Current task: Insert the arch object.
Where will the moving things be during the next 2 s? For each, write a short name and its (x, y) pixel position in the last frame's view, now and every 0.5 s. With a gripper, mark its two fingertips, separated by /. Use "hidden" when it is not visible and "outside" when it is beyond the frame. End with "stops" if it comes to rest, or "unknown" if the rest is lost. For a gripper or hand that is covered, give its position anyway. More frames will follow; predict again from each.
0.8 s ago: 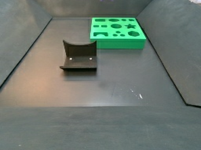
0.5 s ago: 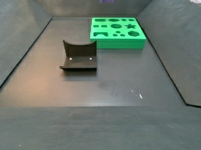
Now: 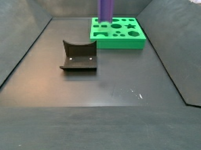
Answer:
purple arch block: (106, 10) (106, 13) (104, 16) (102, 18) (101, 21)
robot gripper: outside outside (94, 4)/(112, 4) (93, 9)/(111, 10) (91, 17)/(109, 17)

